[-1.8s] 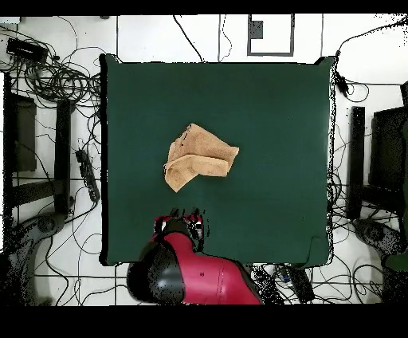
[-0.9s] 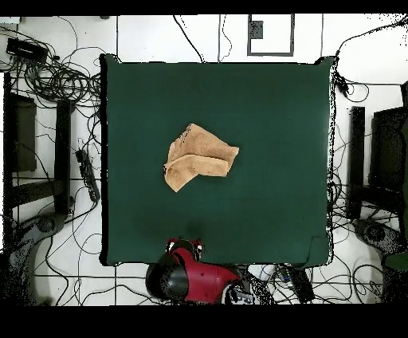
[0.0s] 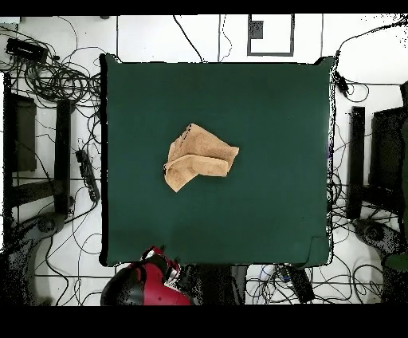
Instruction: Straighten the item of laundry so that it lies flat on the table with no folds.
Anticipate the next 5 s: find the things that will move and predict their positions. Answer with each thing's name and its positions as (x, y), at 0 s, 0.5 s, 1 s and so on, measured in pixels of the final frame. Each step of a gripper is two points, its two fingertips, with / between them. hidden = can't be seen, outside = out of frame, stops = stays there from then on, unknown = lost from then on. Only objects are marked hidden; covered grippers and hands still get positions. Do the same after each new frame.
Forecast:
tan towel: (197, 157) (197, 157) (197, 157) (197, 157) (199, 155) (200, 150) (198, 145) stops
purple plastic cup: (325, 153) (346, 268) (343, 281) (344, 287) stops
gripper: (169, 245)/(178, 254) (167, 235)/(177, 244) (181, 199)/(190, 209) (199, 175)/(207, 185) (211, 166)/(218, 176) (213, 157)/(220, 167) (196, 140)/(204, 149) (179, 126)/(189, 135) (165, 143)/(174, 153) (158, 164)/(167, 173) (173, 159)/(182, 169)

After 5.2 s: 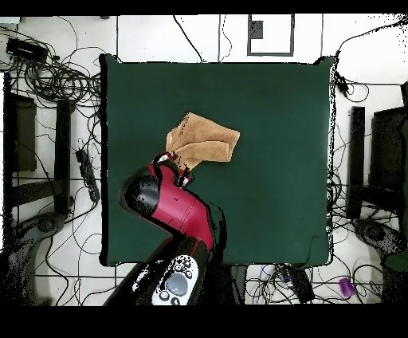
gripper: (178, 156)/(187, 166) (197, 145)/(205, 156) (206, 138)/(213, 148) (198, 132)/(206, 142) (193, 129)/(201, 140) (193, 133)/(200, 143) (191, 142)/(198, 152) (189, 144)/(197, 153) (187, 153)/(187, 153) (180, 162)/(180, 162) (178, 166)/(178, 166)

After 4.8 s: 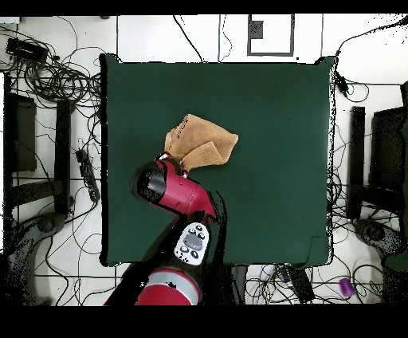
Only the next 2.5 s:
tan towel: (196, 147) (195, 157) (205, 169) (229, 179) (239, 180) (246, 183)
gripper: (180, 162)/(180, 162) (183, 179)/(183, 179) (237, 187)/(237, 187) (263, 192)/(263, 192) (275, 190)/(275, 190) (280, 188)/(280, 188)

